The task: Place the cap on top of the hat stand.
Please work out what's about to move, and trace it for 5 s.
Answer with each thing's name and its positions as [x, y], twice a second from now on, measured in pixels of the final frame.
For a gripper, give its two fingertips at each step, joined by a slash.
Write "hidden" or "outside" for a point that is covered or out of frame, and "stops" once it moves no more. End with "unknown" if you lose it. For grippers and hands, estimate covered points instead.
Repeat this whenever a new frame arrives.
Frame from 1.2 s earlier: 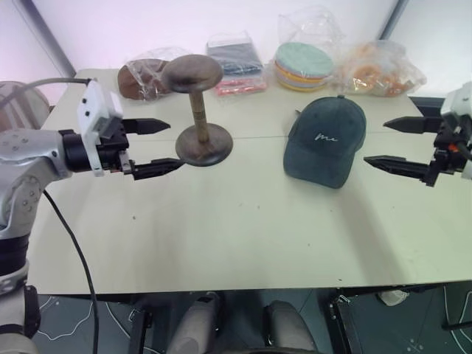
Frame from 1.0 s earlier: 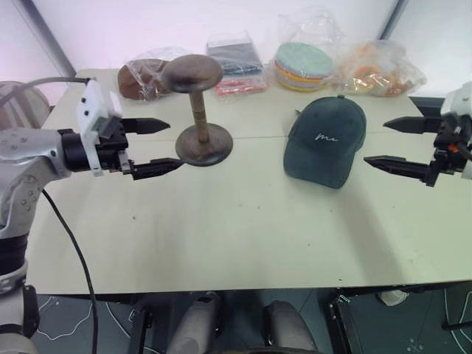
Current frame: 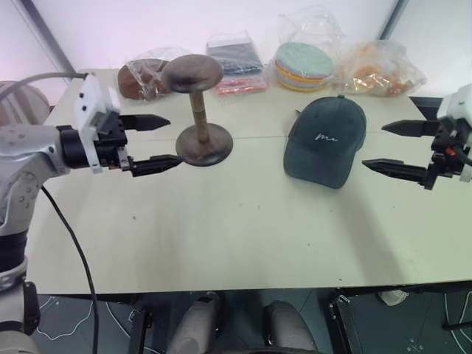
dark teal baseball cap: [324, 142] [324, 142] [324, 142] [324, 142] [324, 142] [324, 143] [324, 145] [324, 143] [324, 136] [320, 90] [282, 25]
left gripper: [170, 122]/[184, 159] [177, 127]/[192, 162] [184, 135]/[199, 169] [183, 136]/[198, 170] [178, 133]/[195, 168] [172, 131]/[190, 167] [169, 130]/[187, 166] [169, 130]/[187, 166] [169, 128]/[187, 165] [167, 130]/[185, 165] [157, 132]/[179, 163]
right gripper: [381, 128]/[361, 162] [368, 145]/[348, 181] [355, 158]/[333, 191] [347, 169]/[324, 197] [345, 167]/[326, 190] [346, 162]/[329, 183] [345, 166]/[332, 180] [341, 172]/[338, 174] [345, 163]/[342, 168] [350, 121]/[347, 128] [324, 64]/[320, 73]

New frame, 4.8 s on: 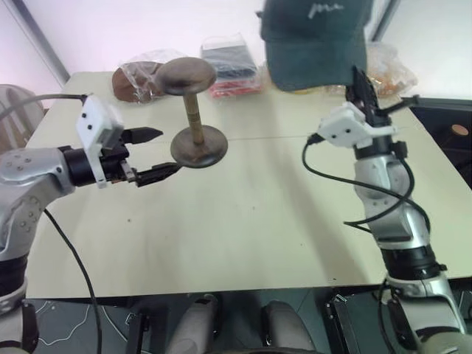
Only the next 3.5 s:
dark teal baseball cap: [316, 26] [241, 27] [205, 39] [188, 54] [186, 64] [174, 88] [173, 104] [182, 111]
left gripper: [163, 133]/[182, 165] [151, 131]/[175, 160] [143, 132]/[169, 160] [129, 136]/[157, 162] [130, 142]/[158, 167] [131, 141]/[158, 166] [133, 139]/[160, 165] [134, 136]/[162, 163]
right gripper: [355, 66]/[351, 74] [286, 65]/[283, 73] [251, 74]/[249, 82] [228, 86]/[226, 93] [217, 101]/[215, 108] [206, 121]/[204, 127] [204, 135]/[200, 146] [211, 148]/[199, 175]

